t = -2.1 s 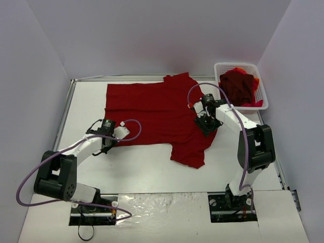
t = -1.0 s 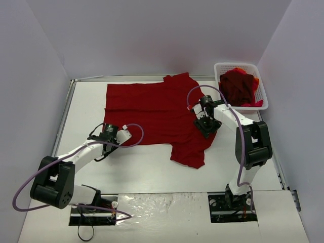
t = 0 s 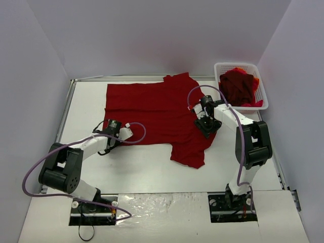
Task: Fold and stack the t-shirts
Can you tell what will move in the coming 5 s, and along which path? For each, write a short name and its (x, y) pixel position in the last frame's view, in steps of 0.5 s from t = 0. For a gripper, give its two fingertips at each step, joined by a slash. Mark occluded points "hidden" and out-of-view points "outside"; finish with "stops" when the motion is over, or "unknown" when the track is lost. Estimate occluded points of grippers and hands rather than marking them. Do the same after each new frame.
left gripper: (106, 145)/(115, 147) (107, 148)/(118, 145) (107, 148)/(112, 146) (107, 147)/(110, 146) (105, 146)/(108, 145) (102, 144)/(105, 143) (101, 144)/(104, 143) (101, 144)/(104, 143) (101, 144)/(104, 143) (101, 142)/(104, 142) (99, 142)/(102, 142)
right gripper: (195, 124)/(207, 138) (195, 124)/(207, 139) (195, 125)/(208, 139) (194, 123)/(205, 138) (192, 134)/(205, 147) (190, 152)/(206, 162) (185, 162)/(203, 168) (182, 164)/(201, 169) (183, 162)/(199, 166) (188, 157)/(197, 159) (194, 156)/(197, 157)

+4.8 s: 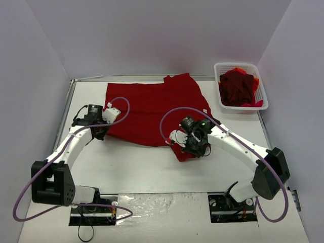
left gripper: (100, 139)/(103, 140) (97, 145)/(100, 145) (95, 147)/(98, 147) (97, 143)/(100, 143) (97, 138)/(100, 138) (97, 135)/(100, 135) (97, 135)/(100, 135) (98, 134)/(101, 134) (99, 133)/(102, 133) (98, 128)/(102, 128) (97, 125)/(103, 124)
right gripper: (191, 154)/(195, 155) (197, 158)/(200, 160) (198, 155)/(202, 156) (198, 138)/(202, 140) (199, 127)/(202, 129) (198, 120)/(201, 122) (196, 114)/(199, 116) (195, 112)/(198, 114) (193, 111)/(196, 113) (187, 106)/(194, 112) (181, 102)/(194, 111)

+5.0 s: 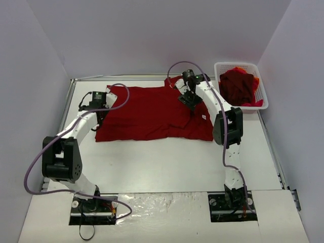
left gripper: (97, 124)/(102, 124) (100, 143)/(109, 136) (101, 145)/(109, 138) (101, 144)/(105, 141) (101, 144)/(103, 143) (101, 144)/(103, 142) (101, 144)/(103, 143) (101, 144)/(103, 143) (101, 144)/(103, 143) (98, 143)/(101, 141) (96, 145)/(98, 143)
right gripper: (181, 101)/(193, 111) (191, 107)/(205, 120) (192, 109)/(206, 122) (194, 117)/(208, 130) (196, 123)/(210, 136) (195, 125)/(209, 138) (196, 125)/(209, 138) (198, 126)/(209, 138) (202, 134)/(209, 141) (211, 139)/(214, 142) (217, 142)/(219, 144)

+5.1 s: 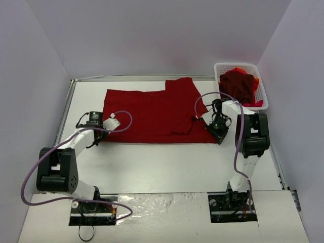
left gripper: (96, 145)/(98, 144) (96, 150)/(99, 147) (94, 147)/(101, 141) (93, 137)/(101, 131) (93, 133)/(100, 135) (93, 133)/(100, 135) (93, 134)/(100, 136) stops
right gripper: (217, 143)/(220, 144) (214, 140)/(220, 145) (207, 129)/(218, 141) (200, 114)/(211, 128) (180, 118)/(192, 130) (172, 122)/(185, 134) (175, 125)/(183, 133) (177, 128)/(182, 131) (176, 125)/(179, 127) (173, 124)/(176, 125) (166, 116)/(173, 121)

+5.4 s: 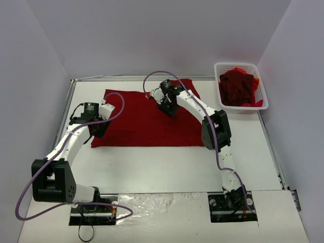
red t-shirt: (157, 117) (157, 117) (157, 117) (157, 117) (157, 117) (157, 118) (157, 119) (157, 121) (156, 123) (156, 125) (156, 127)
left gripper: (94, 136)/(101, 138) (98, 130)/(105, 132) (101, 123)/(109, 126) (105, 117)/(112, 120) (105, 119)/(113, 121) (106, 121)/(113, 124) (105, 124)/(112, 127) (104, 127)/(111, 130) (104, 130)/(111, 132) (103, 132)/(110, 134) (103, 132)/(110, 135)
right gripper: (159, 108)/(171, 117) (166, 104)/(177, 113) (174, 100)/(183, 108) (181, 96)/(189, 104) (183, 101)/(190, 108) (185, 105)/(191, 112) (187, 108)/(193, 114) (189, 111)/(195, 117) stops

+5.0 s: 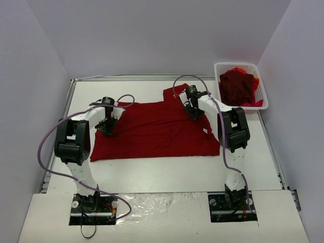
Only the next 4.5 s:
left gripper: (103, 133)/(110, 136) (99, 123)/(107, 125) (95, 112)/(104, 115) (97, 106)/(106, 108) (105, 90)/(108, 100) (105, 91)/(107, 100) (106, 94)/(108, 102) (106, 96)/(109, 102) (106, 102)/(111, 102) (108, 102)/(110, 102)
right gripper: (188, 113)/(195, 120) (188, 103)/(195, 110) (187, 92)/(195, 100) (186, 90)/(194, 101) (185, 93)/(193, 104) (185, 94)/(194, 106) (186, 95)/(195, 107) (186, 96)/(195, 108) stops

